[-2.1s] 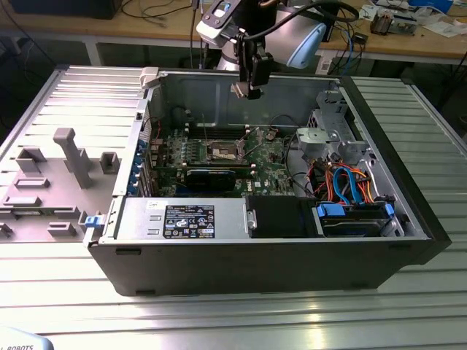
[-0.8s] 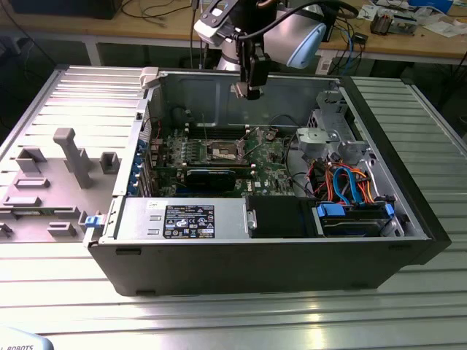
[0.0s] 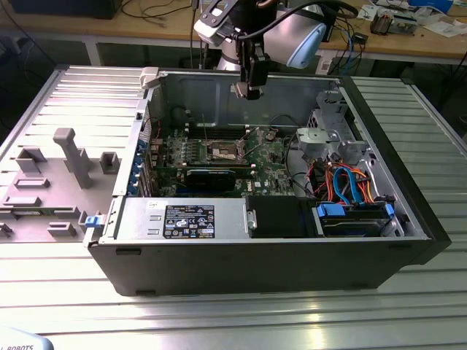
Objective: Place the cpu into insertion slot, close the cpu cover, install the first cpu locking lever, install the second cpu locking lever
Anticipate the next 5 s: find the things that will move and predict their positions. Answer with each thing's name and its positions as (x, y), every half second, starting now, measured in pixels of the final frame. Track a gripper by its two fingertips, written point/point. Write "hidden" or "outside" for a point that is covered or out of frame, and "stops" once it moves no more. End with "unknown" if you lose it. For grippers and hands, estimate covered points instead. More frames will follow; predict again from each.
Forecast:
gripper: (252, 98)/(246, 85) (252, 98)/(246, 85) (250, 98)/(245, 85) (249, 100)/(244, 86) (248, 101)/(245, 88) (247, 102)/(246, 89) (247, 103)/(246, 89) (247, 103)/(246, 89) (247, 103)/(246, 89) (247, 104)/(246, 91) (247, 107)/(246, 93)

